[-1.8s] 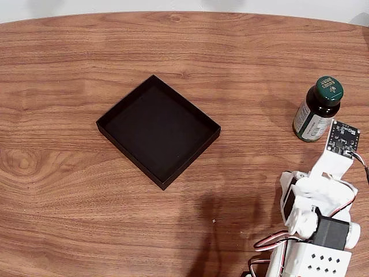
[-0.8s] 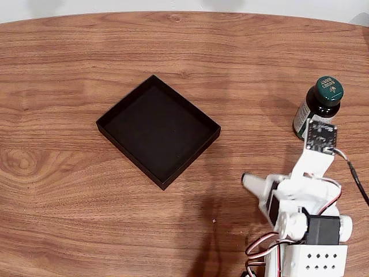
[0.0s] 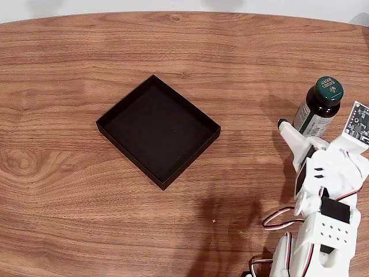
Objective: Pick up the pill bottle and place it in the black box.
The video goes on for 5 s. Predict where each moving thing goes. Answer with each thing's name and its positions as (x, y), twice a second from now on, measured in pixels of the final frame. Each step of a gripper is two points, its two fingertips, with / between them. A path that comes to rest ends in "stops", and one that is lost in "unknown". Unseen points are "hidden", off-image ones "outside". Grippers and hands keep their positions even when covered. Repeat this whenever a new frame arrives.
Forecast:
pill bottle with green cap: (317, 109) (317, 109) (317, 109) (317, 109) (317, 109) (317, 109) (318, 108) (318, 105) (315, 101) (316, 99) (312, 98)
gripper: outside/(355, 22) outside/(350, 27) outside/(349, 12) outside/(351, 7) outside/(349, 13) outside/(343, 23) outside/(338, 27) outside/(338, 25) outside/(347, 28) outside/(351, 31) outside/(341, 28)

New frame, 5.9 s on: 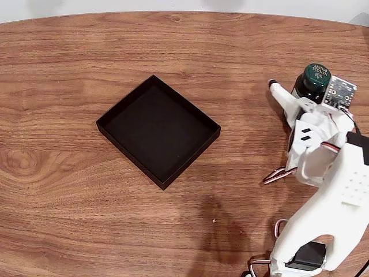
pill bottle with green cap: (306, 96) (307, 89) (306, 88) (291, 87) (262, 90) (229, 97) (198, 103) (178, 107) (159, 111) (148, 114) (146, 115)
gripper: outside/(323, 25) outside/(336, 29) outside/(341, 33) (364, 42)/(328, 29) (353, 53)/(305, 42) (326, 61)/(273, 55) (289, 80)/(238, 82) (260, 89)/(212, 96) (227, 91)/(184, 100) (220, 91)/(177, 101) (221, 93)/(163, 107)

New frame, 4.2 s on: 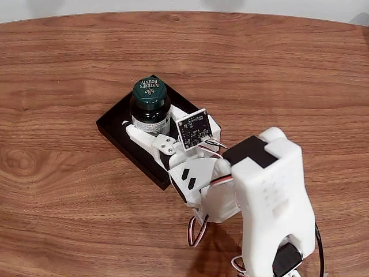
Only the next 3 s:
gripper: (221, 91)/(180, 100) (221, 91)/(174, 102) (224, 93)/(155, 110) (252, 82)/(168, 100) (308, 60)/(216, 66) (355, 22)/(323, 16) (362, 29)/(355, 27)

